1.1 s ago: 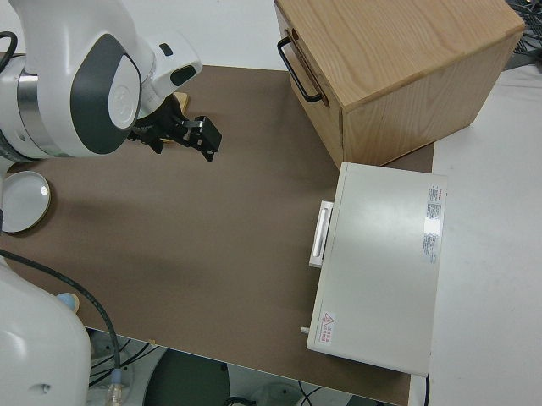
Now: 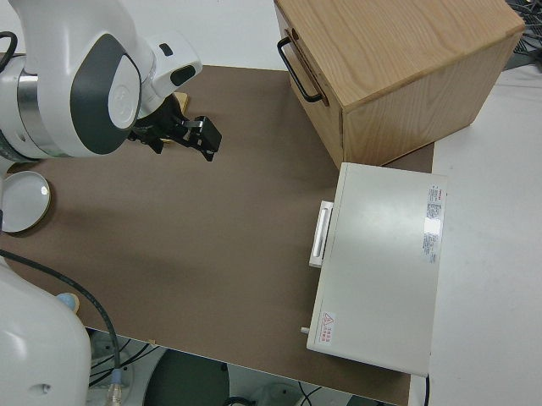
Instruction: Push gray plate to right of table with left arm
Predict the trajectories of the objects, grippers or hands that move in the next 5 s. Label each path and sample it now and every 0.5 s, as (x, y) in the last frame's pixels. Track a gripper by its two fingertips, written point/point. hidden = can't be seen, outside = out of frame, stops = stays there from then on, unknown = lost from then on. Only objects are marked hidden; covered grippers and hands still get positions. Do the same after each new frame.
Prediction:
gray plate: (20, 202) (20, 202) (20, 202) (20, 202) (20, 202) (20, 202) (20, 202) (21, 203) (21, 204) (21, 205) (35, 207)

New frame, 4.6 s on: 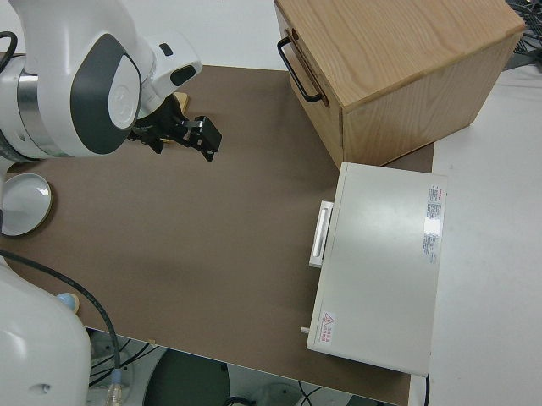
gray plate: (21, 205) (38, 208) (56, 211) (73, 215) (92, 222) (119, 231) (149, 240) (164, 243) (167, 243) stops
left gripper: outside outside outside (48, 221)/(48, 226) (66, 229)/(65, 234) (94, 240)/(93, 245) (123, 252)/(122, 257) (137, 257)/(137, 262) (126, 241)/(117, 250) (104, 216)/(81, 232) outside

